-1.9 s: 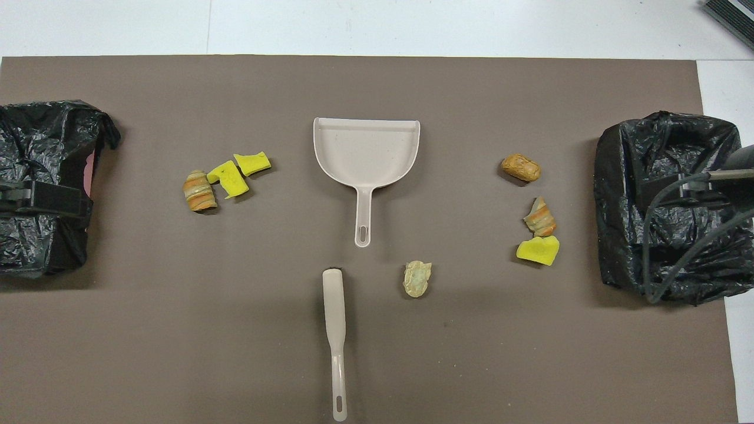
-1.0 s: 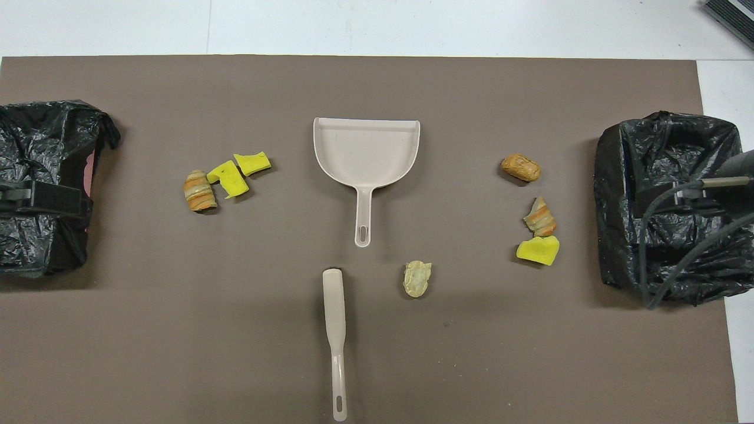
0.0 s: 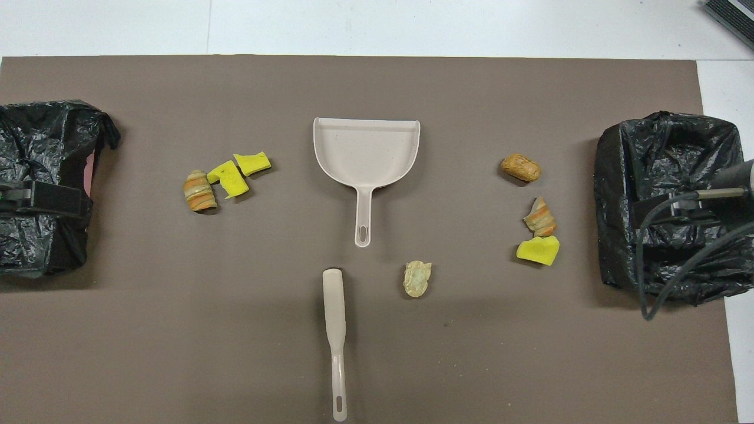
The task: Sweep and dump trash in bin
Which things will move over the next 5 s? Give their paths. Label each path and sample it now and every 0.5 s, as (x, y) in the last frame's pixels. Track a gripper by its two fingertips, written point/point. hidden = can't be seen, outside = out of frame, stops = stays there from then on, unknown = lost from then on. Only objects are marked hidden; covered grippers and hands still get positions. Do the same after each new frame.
beige dustpan: (365, 163) (365, 163) (365, 163) (365, 163) (365, 163) (365, 163) (365, 163) (365, 163) (366, 143) (375, 138) (388, 159)
robot's left gripper: (79, 208)/(6, 210) (79, 208)/(6, 210) (98, 222)/(28, 222) (163, 278)/(100, 272) (206, 326)/(149, 318) (226, 336)/(172, 327) (227, 334)/(174, 325) (240, 334)/(186, 323) (267, 339)/(215, 330) (304, 350)/(252, 343) (341, 367)/(294, 362)
robot's right gripper: (700, 225)/(635, 227) (691, 225)/(627, 229) (594, 209)/(537, 215) (478, 189)/(430, 188) (399, 191)/(355, 186) (380, 204)/(337, 202) (379, 213)/(352, 212) (378, 221)/(356, 221) (384, 205)/(369, 205) (417, 191)/(403, 197) (456, 193)/(447, 205)

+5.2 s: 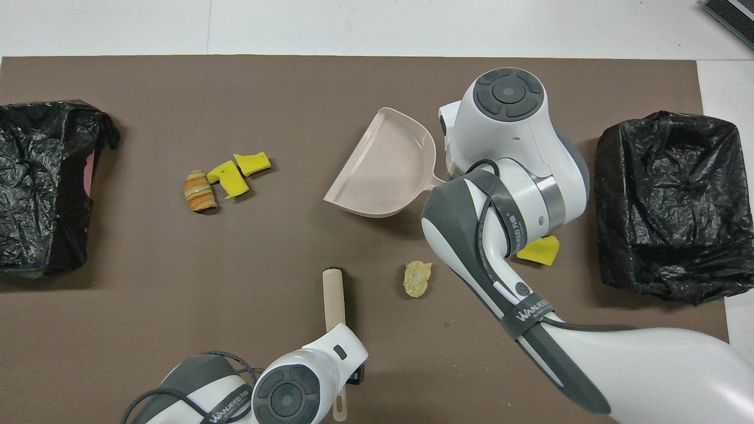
beige dustpan: (391, 167) (398, 183) (400, 191) (402, 194) (394, 199) (375, 210) (364, 213) stops
beige hand brush: (336, 337) (336, 337) (335, 337) (335, 336) (316, 317) (266, 273) (147, 198) (156, 187) (208, 196) (278, 216) (299, 222)
striped bread piece: (199, 192) (199, 192) (199, 192) (199, 192) (199, 192) (199, 192) (199, 192) (203, 193) (236, 202) (309, 222) (350, 233)
yellow sponge piece: (229, 179) (229, 179) (229, 179) (229, 179) (229, 179) (229, 179) (229, 179) (231, 179) (257, 178) (323, 184) (369, 194)
small yellow sponge piece: (252, 163) (252, 163) (252, 163) (252, 163) (252, 163) (252, 163) (252, 163) (253, 162) (267, 156) (298, 156) (314, 166)
robot's left gripper: (346, 367)/(300, 364) (353, 373)/(308, 369) (343, 376)/(321, 375) (338, 371)/(325, 370) (315, 337)/(302, 338) (218, 287)/(204, 286) (127, 232)/(113, 231) (148, 221)/(135, 219) (205, 233)/(194, 231) (282, 255)/(271, 253) (312, 267)/(300, 266)
robot's right gripper: (463, 192)/(456, 206) (472, 194)/(468, 208) (476, 190)/(475, 205) (476, 191)/(474, 206) (465, 193)/(464, 207) (431, 205)/(431, 219) stops

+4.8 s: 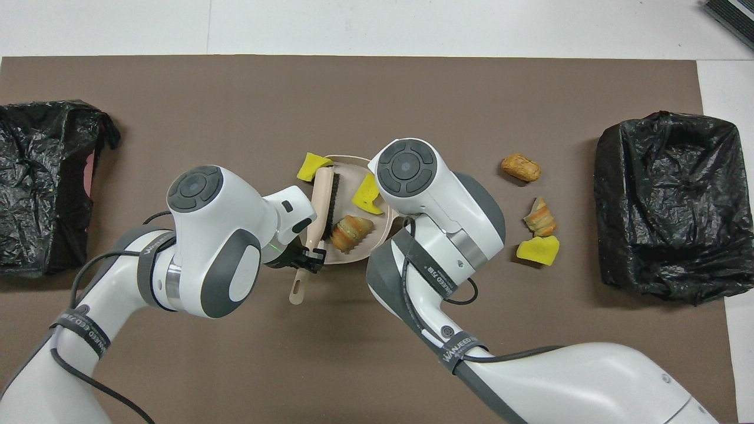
beige dustpan: (362, 210) (362, 210) (362, 210) (362, 210) (362, 210) (369, 202) (426, 165) (532, 148) (704, 177) (736, 187) (737, 195)
beige hand brush: (315, 228) (276, 213) (253, 196) (268, 196) (273, 205) (246, 210) (262, 242) (308, 301) (316, 333) (319, 334) (326, 334)
striped bread piece: (350, 233) (350, 233) (350, 233) (350, 233) (351, 233) (358, 225) (413, 191) (514, 176) (679, 204) (693, 213) (651, 227)
yellow sponge piece: (369, 194) (369, 194) (369, 194) (369, 194) (369, 194) (376, 186) (437, 148) (539, 132) (705, 159) (738, 169) (736, 180)
small yellow sponge piece: (313, 166) (315, 167) (316, 167) (321, 170) (330, 178) (342, 174) (399, 135) (498, 120) (666, 154) (698, 166) (692, 183)
robot's left gripper: (314, 266)/(303, 265) (268, 255)/(256, 253) (244, 225)/(232, 222) (276, 240)/(265, 236) (277, 253)/(265, 249) (237, 259)/(222, 261) (294, 306)/(280, 306) (317, 357)/(304, 358) (323, 370)/(310, 370) (330, 367)/(304, 369) (337, 366)/(295, 368)
robot's right gripper: (428, 203)/(427, 217) (428, 203)/(427, 217) (428, 203)/(427, 217) (428, 203)/(427, 217) (428, 203)/(428, 217) (445, 189)/(443, 204) (549, 151)/(547, 168) (681, 139)/(681, 157) outside outside outside

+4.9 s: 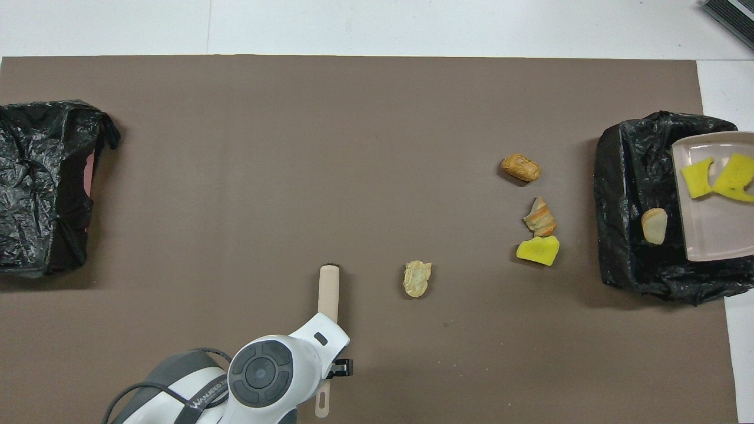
beige dustpan: (736, 196) (739, 194) (737, 188) (735, 183) (735, 184) (727, 189) (672, 190) (576, 177) (502, 146) (450, 130) (400, 137)
yellow sponge piece: (736, 178) (736, 187) (733, 185) (726, 185) (700, 197) (676, 201) (649, 199) (649, 199) hidden (649, 199) (649, 199)
small yellow sponge piece: (697, 178) (677, 196) (676, 197) (676, 197) (675, 197) (675, 197) hidden (677, 198) hidden (677, 198) (677, 198)
robot's left gripper: (337, 366)/(295, 369) (331, 325)/(285, 331) (248, 240)/(201, 250) (161, 229)/(109, 233) (97, 212)/(34, 218) (55, 211)/outside (54, 213)/outside stops
robot's right gripper: outside outside outside outside outside outside (743, 167)/(745, 187) (639, 180)/(634, 197) (547, 187)/(535, 198) (441, 206)/(426, 209) (375, 202)/(361, 203)

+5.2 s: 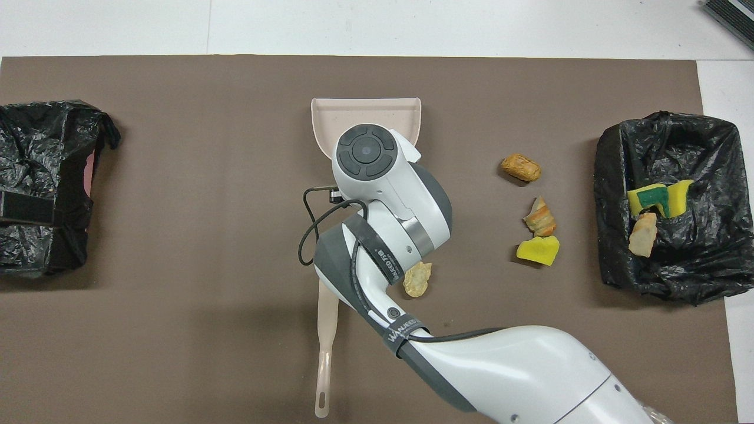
beige dustpan: (365, 143) (362, 145) (362, 145) (362, 145) (362, 145) (362, 145) (362, 145) (362, 145) (361, 144) (348, 155) (322, 179)
beige hand brush: (326, 334) (326, 334) hidden hidden (326, 334) (326, 334) (326, 334) (331, 337) (339, 343) (380, 327) (463, 284)
robot's left gripper: (54, 218)/outside (55, 211)/outside (85, 155)/(18, 158) (213, 120)/(157, 124) (313, 138)/(265, 140) (354, 160)/(309, 161) (366, 179)/(322, 180) (377, 199)/(337, 199) (358, 197)/(344, 195) (294, 181)/(282, 173) (206, 184)/(200, 170)
robot's right gripper: (372, 198)/(354, 198) (386, 198)/(342, 197) (367, 247)/(320, 247) (347, 306)/(300, 305) (343, 347)/(306, 344) (345, 365)/(311, 362) (339, 367)/(312, 365) (333, 366)/(321, 365) (350, 386)/(336, 385) (405, 406)/(391, 406) (500, 327)/(486, 327)

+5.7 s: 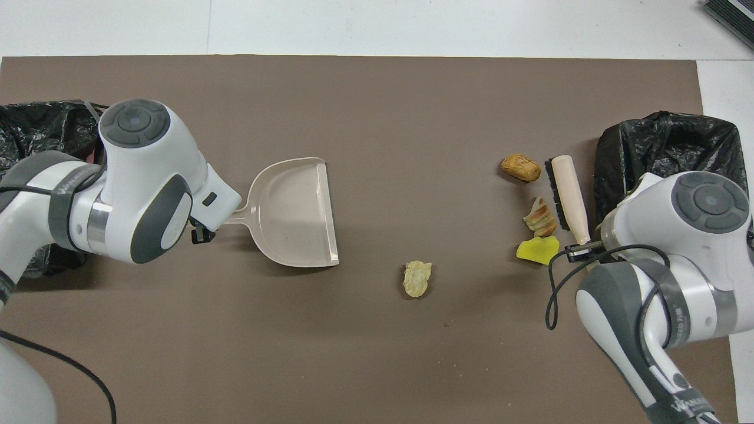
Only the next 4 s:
beige dustpan: (286, 213) (303, 236) stops
beige hand brush: (578, 226) (573, 236) (485, 242) (408, 246) (451, 222) (510, 190) (526, 171) (465, 199) (399, 234)
brown bread roll: (520, 167) (518, 166) (504, 159) (504, 159) (504, 159) (504, 159) (494, 162) (431, 185) (367, 228)
striped bread piece: (540, 218) (533, 218) (464, 221) (383, 226) (370, 229) (366, 230) (366, 230) (366, 230) (348, 247)
yellow sponge piece: (538, 250) (534, 251) (496, 265) hidden hidden (496, 265) (496, 265) hidden (496, 265)
robot's left gripper: (216, 235)/(214, 221) (230, 260)/(228, 245) (233, 263)/(230, 248) (232, 265)/(229, 251) (232, 268)/(229, 254) stops
robot's right gripper: (601, 252)/(588, 254) (587, 262)/(575, 265) (495, 266)/(483, 267) (421, 274)/(409, 276) (427, 264)/(415, 265) (526, 216)/(513, 219) (546, 195)/(534, 199) (484, 220)/(473, 225) (418, 265)/(407, 270)

